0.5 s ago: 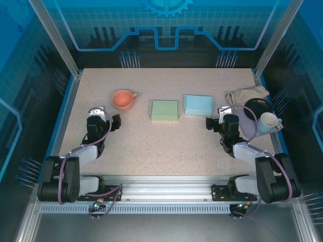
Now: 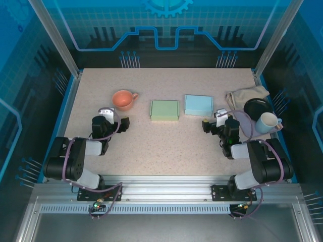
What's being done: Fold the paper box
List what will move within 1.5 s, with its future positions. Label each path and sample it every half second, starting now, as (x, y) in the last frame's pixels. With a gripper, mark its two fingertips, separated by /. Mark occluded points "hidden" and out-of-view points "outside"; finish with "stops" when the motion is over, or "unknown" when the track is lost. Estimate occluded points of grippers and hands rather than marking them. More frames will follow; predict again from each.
robot's right gripper: (206, 119)/(222, 115) (210, 112)/(227, 110) stops

